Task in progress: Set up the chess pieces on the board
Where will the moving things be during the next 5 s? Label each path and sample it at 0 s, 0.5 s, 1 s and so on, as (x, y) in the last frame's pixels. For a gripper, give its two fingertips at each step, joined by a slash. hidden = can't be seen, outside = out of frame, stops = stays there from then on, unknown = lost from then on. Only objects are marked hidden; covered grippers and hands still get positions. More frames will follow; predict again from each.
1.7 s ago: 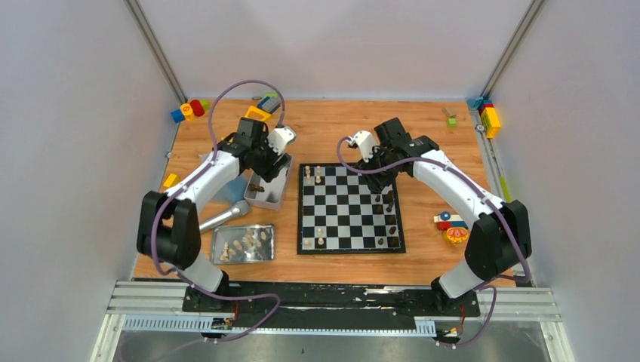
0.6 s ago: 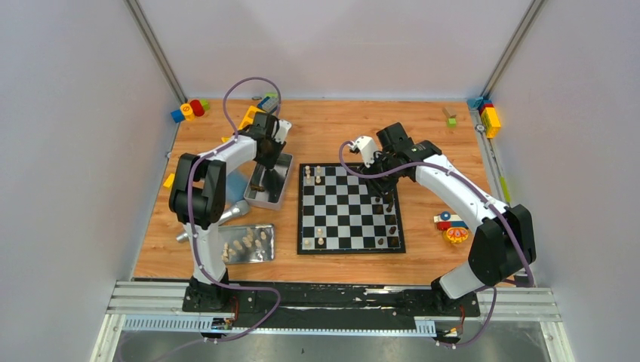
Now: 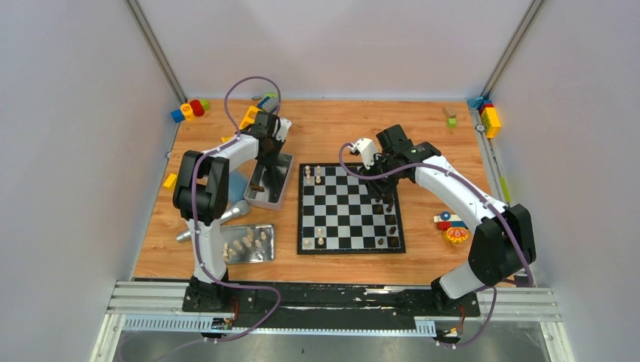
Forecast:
dark pawn: hidden hidden hidden (322, 179) (324, 179) (325, 179) (325, 179) (345, 171) (350, 169) stops
robot's left gripper: (268, 160)/(272, 162) (268, 163)/(269, 163) (282, 157)/(282, 158) (318, 177)/(319, 178) (322, 180)/(322, 181) (323, 181)/(323, 182) (322, 181)/(323, 183) (321, 159)/(327, 182) (345, 157)/(346, 178) (351, 161)/(351, 173) (352, 164)/(352, 172)
robot's right gripper: (371, 196)/(375, 191) (371, 196)/(376, 191) (350, 188)/(355, 182) (334, 178)/(338, 170) (330, 178)/(332, 173) (325, 178)/(326, 174) (324, 179)/(324, 177) (348, 166)/(348, 165) (354, 165)/(354, 164) stops

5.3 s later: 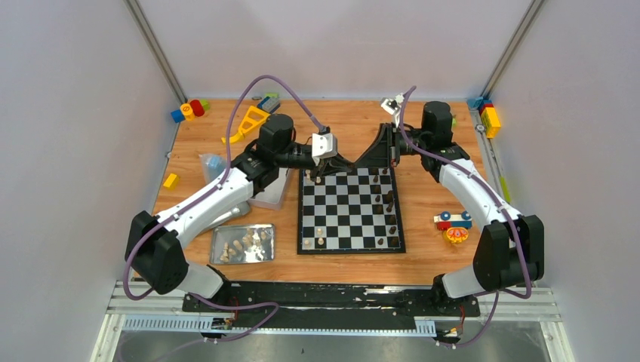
dark pawn: (353, 167) (349, 181) hidden hidden (340, 226) (340, 227) (340, 228) hidden hidden hidden hidden
robot's left gripper: (352, 167)/(352, 169) (344, 181)/(344, 182) (343, 209)/(343, 210) (339, 225)/(339, 225) (340, 221)/(339, 229) (335, 212)/(334, 223) (284, 170)/(292, 189) (262, 157)/(278, 178) stops
robot's right gripper: (355, 163)/(355, 162) (377, 156)/(379, 153) (425, 157)/(429, 156) (427, 165)/(430, 163) (427, 167)/(430, 165) (424, 169)/(427, 167) (368, 202)/(373, 191) (339, 231)/(343, 217) (338, 231)/(340, 225) (343, 225)/(344, 223) (369, 216)/(370, 214)

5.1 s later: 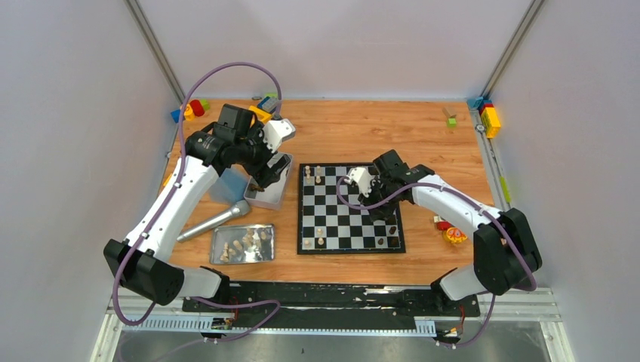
robot's left gripper: (262, 157)/(279, 178) (262, 156)/(279, 179) (262, 157)/(279, 179) (256, 158)/(274, 180) (260, 173)/(276, 190) (272, 198)/(286, 210) (280, 213)/(292, 222) (262, 185)/(278, 200) (264, 183)/(270, 195) (263, 188)/(263, 201) (262, 197)/(261, 202)
robot's right gripper: (372, 219)/(373, 216) (378, 219)/(379, 217) (378, 221)/(380, 217) (372, 213)/(379, 201) (365, 203)/(371, 191) (369, 217)/(375, 205) (373, 216)/(379, 205) (375, 204)/(381, 194) stops

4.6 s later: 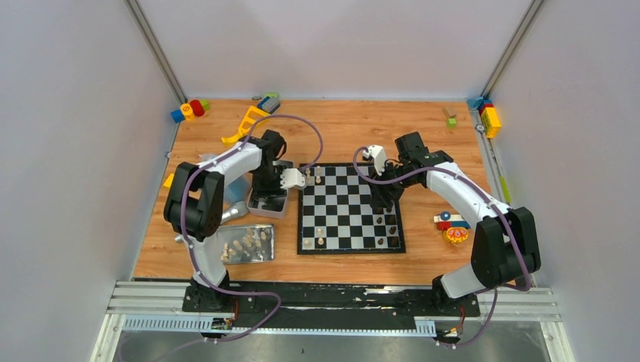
tall dark chess piece: (262, 199) hidden hidden (318, 186) (341, 203) (351, 210) (351, 210) (351, 210) (351, 210) (351, 209) (353, 201)
robot's left gripper: (263, 188)/(262, 201) (261, 198)/(261, 201) (269, 184)/(269, 187) (301, 176)/(301, 178) (348, 200)/(348, 203) (353, 210)/(353, 213) (353, 206)/(353, 213) (337, 183)/(337, 201) (285, 166)/(293, 184) (281, 170)/(289, 187) (280, 169)/(288, 186)
robot's right gripper: (372, 205)/(377, 196) (372, 204)/(378, 196) (372, 204)/(378, 196) (374, 186)/(380, 180) (389, 183)/(395, 176) (389, 186)/(396, 181) (389, 186)/(395, 180) (367, 193)/(374, 182) (347, 210)/(353, 198) (347, 210)/(351, 202) (349, 211)/(350, 209)

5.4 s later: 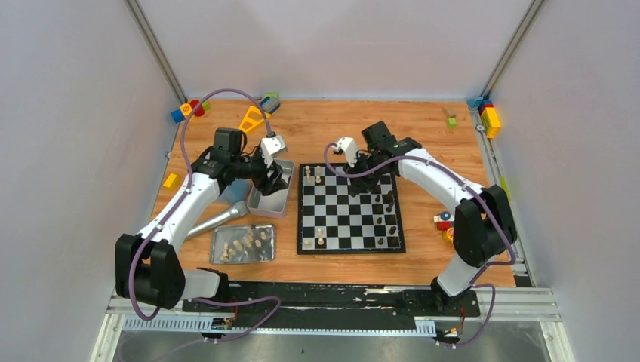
deep metal tin: (270, 190) (270, 190) (270, 190) (270, 190) (270, 190) (270, 190) (270, 190) (267, 191) (258, 191) stops
tall dark chess piece: (354, 194) hidden hidden (387, 186) stops
silver microphone: (214, 221) (214, 221) (214, 221) (214, 221) (214, 221) (214, 221) (214, 221) (208, 223) (197, 228) stops
blue object in clear plastic: (225, 179) (225, 179) (225, 179) (225, 179) (225, 179) (225, 179) (225, 179) (223, 178) (216, 171) (209, 162) (208, 162)
robot's left gripper: (279, 169)/(287, 186) (274, 167)/(285, 183) (268, 163)/(281, 179) (268, 163)/(280, 179) (267, 163)/(280, 179) (262, 165)/(275, 181) (252, 163)/(265, 174) (255, 170)/(257, 172) (252, 169)/(252, 170) (263, 169)/(263, 169) (267, 166)/(267, 173)
robot's right gripper: (354, 191)/(356, 189) (386, 171)/(388, 170) (387, 181)/(388, 180) (387, 185)/(389, 184) (386, 189)/(391, 184) (382, 174)/(392, 165) (381, 169)/(391, 161) (383, 178)/(392, 170) stops

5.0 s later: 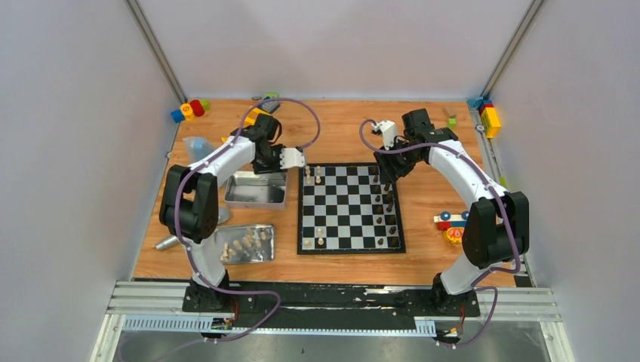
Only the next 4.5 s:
deep metal tin: (256, 190) (256, 190) (256, 190) (261, 187) (266, 184) (271, 184) stops
robot's left gripper: (264, 164)/(265, 172) (233, 169)/(242, 180) (223, 187)/(234, 194) (226, 193)/(228, 194) (240, 171)/(240, 171) (262, 156)/(262, 156) (270, 159)/(270, 161) (261, 148)/(267, 160) (264, 184)/(271, 191) (265, 191)/(273, 200)

